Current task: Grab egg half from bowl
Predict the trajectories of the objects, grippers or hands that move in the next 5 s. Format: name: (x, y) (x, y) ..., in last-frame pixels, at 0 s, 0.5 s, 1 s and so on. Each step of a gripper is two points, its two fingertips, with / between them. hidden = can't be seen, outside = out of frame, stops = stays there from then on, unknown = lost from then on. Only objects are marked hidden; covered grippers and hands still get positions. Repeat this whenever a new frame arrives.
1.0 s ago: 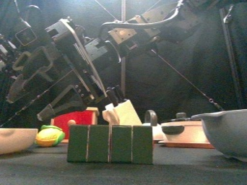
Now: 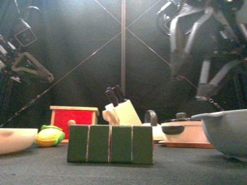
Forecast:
blue-grey mixing bowl: (235, 134) (235, 134) (236, 134) (238, 134) (242, 134) (244, 134) (246, 134) stops
left gripper: (52, 80)/(49, 81) (52, 80)/(49, 81) (52, 80)/(49, 81) (52, 81)/(49, 82) (51, 83)/(48, 84) (50, 84)/(47, 85) stops
right gripper: (174, 78)/(200, 99) (232, 103)/(242, 114) outside outside outside outside outside (246, 119)/(246, 126) (246, 114)/(246, 122) outside outside

